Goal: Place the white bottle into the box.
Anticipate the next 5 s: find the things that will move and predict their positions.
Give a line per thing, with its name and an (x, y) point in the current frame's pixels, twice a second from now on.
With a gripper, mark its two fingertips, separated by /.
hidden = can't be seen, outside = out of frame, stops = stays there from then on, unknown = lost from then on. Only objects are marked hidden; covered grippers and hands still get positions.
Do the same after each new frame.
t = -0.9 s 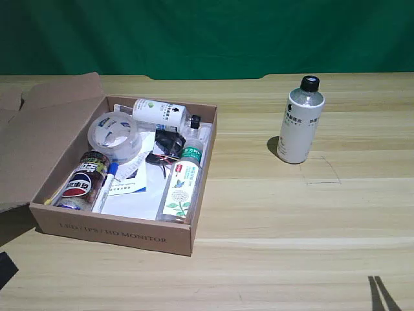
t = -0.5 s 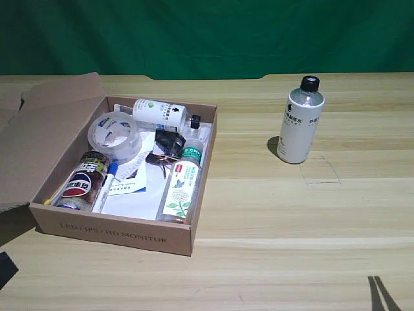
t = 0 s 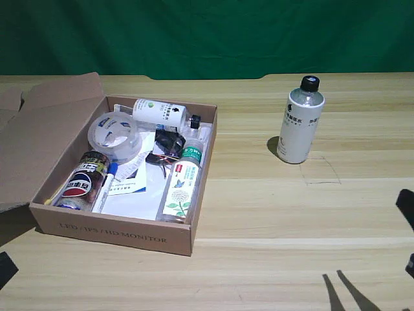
gripper: (413, 197)/outside (368, 182)/outside (334, 142)/(370, 138) (308, 138)/(339, 132) (300, 109)/(335, 108) (292, 111)/(326, 111) (293, 111)/(331, 111) (288, 109)/(326, 109) (284, 114)/(319, 114) (289, 121)/(322, 121) (294, 126)/(324, 126)

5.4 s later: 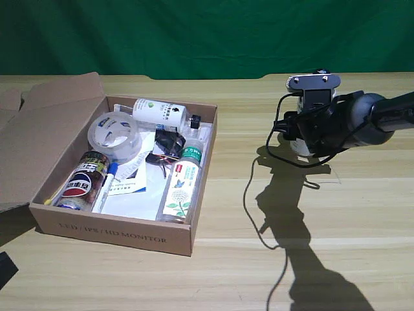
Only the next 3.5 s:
white bottle with black cap: (312, 115) (211, 119) (132, 134) (123, 178) (120, 179) stops
gripper: (296, 124)/(322, 123) (211, 91)/(239, 84) (117, 162)/(145, 146) (109, 171)/(145, 150) (155, 28)/(196, 14) outside outside outside

